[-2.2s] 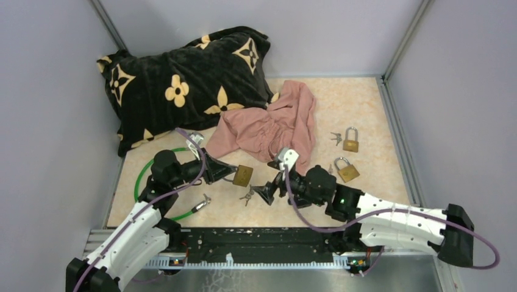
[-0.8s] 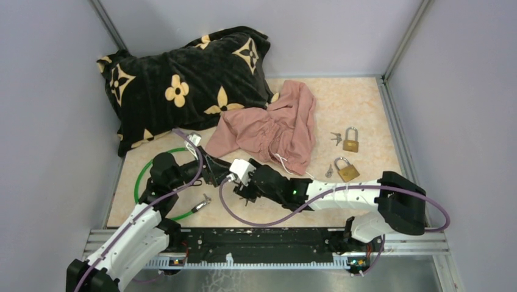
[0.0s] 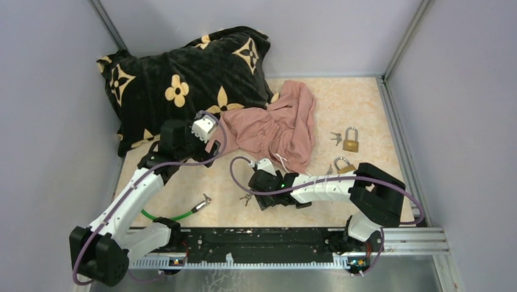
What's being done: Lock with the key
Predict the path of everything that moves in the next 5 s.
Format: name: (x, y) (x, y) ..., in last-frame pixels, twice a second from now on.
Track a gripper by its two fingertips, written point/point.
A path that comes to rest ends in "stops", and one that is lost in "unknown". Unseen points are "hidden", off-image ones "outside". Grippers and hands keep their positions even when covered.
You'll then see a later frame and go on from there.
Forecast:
green cable lock: (169, 185) (169, 185) (169, 185) (168, 185) (165, 186) (175, 180) (185, 180) (197, 178) (221, 146) (235, 126) (238, 122)
small silver cable lock keys: (207, 199) (207, 199) (207, 199) (206, 199) (199, 201) (201, 213) (201, 216) (203, 218) (221, 193) (240, 168) (242, 163)
robot's left gripper: (200, 139)/(218, 153) (178, 158)/(194, 173) (133, 162)/(153, 168) (128, 191)/(146, 191) (134, 187)/(134, 187) (147, 158)/(147, 158) (153, 154)/(153, 154) (157, 144)/(166, 155) (188, 138)/(195, 155) (202, 150)/(208, 165) (222, 160)/(225, 177)
robot's right gripper: (263, 202)/(278, 194) (257, 203)/(276, 193) (257, 202)/(276, 192) (256, 198)/(275, 187) (258, 195)/(277, 183) (219, 160)/(234, 142) (198, 155)/(204, 147) (215, 151)/(216, 150) (246, 117)/(247, 116) (261, 106)/(263, 104) (267, 103)/(268, 101)

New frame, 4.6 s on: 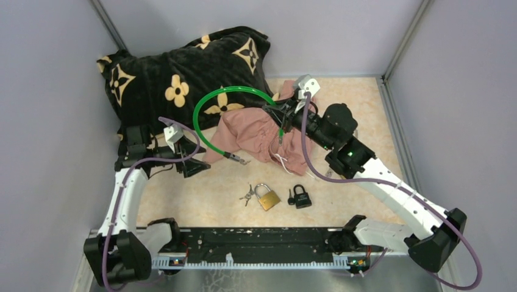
green cable lock: (238, 123) (238, 122) (237, 126) (222, 127) (183, 125) (157, 126) (152, 128) (152, 128) (150, 128) (148, 127) (143, 124)
small silver cable lock keys: (245, 162) (241, 164) (241, 169) (242, 171) (233, 166) (222, 160) (218, 156) (218, 155) (216, 153) (215, 153) (209, 155)
robot's left gripper: (206, 150)/(210, 165) (223, 158)/(227, 172) (226, 156)/(229, 168) (230, 161)/(230, 163) (205, 148)/(205, 151) (193, 151)/(193, 154) (191, 148)/(192, 151) (191, 147)/(191, 150) (189, 146)/(190, 148) (186, 140)/(187, 143) (181, 143)/(182, 145)
robot's right gripper: (264, 104)/(266, 103) (266, 104)/(268, 103) (270, 107)/(271, 105) (263, 108)/(264, 106) (200, 106)/(201, 104) (177, 112)/(178, 109) (178, 111)/(179, 108) (179, 111)/(180, 109) (178, 111)/(179, 109) (175, 119)/(177, 117) (174, 126)/(177, 120)

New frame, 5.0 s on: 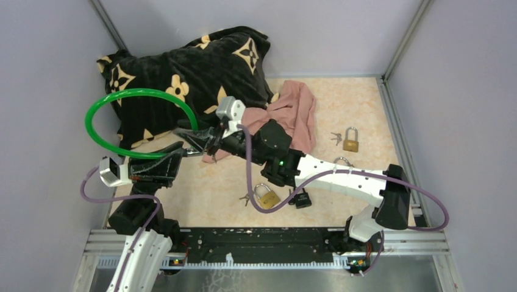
green cable lock: (142, 124) (138, 131) (134, 138) (132, 140) (132, 140) (136, 137) (144, 125) (152, 121) (155, 121) (156, 121) (163, 124)
small silver cable lock keys: (208, 155) (208, 153) (207, 151) (207, 152) (207, 153) (208, 152) (212, 147) (216, 150) (217, 150) (217, 151) (219, 154)
robot's left gripper: (181, 143)/(181, 145) (179, 146)/(180, 149) (177, 146)/(178, 149) (178, 145)/(178, 148) (178, 145)/(178, 148) (179, 143)/(180, 145) (185, 140)/(186, 142) (190, 139)/(190, 141) stops
robot's right gripper: (173, 130)/(177, 123) (173, 147)/(187, 114) (204, 156)/(212, 133) (205, 157)/(209, 146) (202, 156)/(204, 150) (202, 152)/(202, 151) (206, 147)/(206, 146) (215, 169)/(216, 135) (209, 155)/(210, 144) (211, 153)/(211, 150) (214, 152)/(214, 151)

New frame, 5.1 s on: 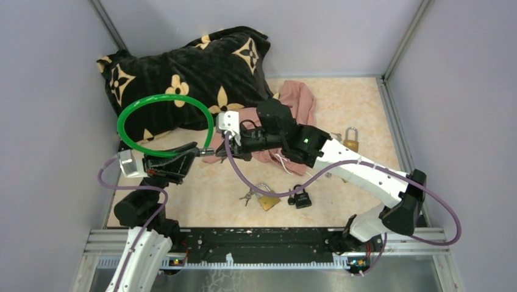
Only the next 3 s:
green cable lock: (166, 126) (183, 147) (198, 166) (199, 171) stops
small silver cable lock keys: (220, 155) (229, 163) (235, 172) (211, 175) (205, 182) stops
robot's left gripper: (194, 143)/(195, 145) (192, 134)/(193, 135) (210, 180)/(210, 178) (202, 200)/(209, 181) (194, 195)/(200, 176) (183, 166)/(195, 155) (172, 151)/(194, 152)
robot's right gripper: (217, 152)/(217, 152) (250, 156)/(250, 156) (231, 170)/(231, 169) (209, 173)/(210, 173) (201, 179)/(210, 173) (245, 134)/(266, 125) (331, 156)/(354, 164)

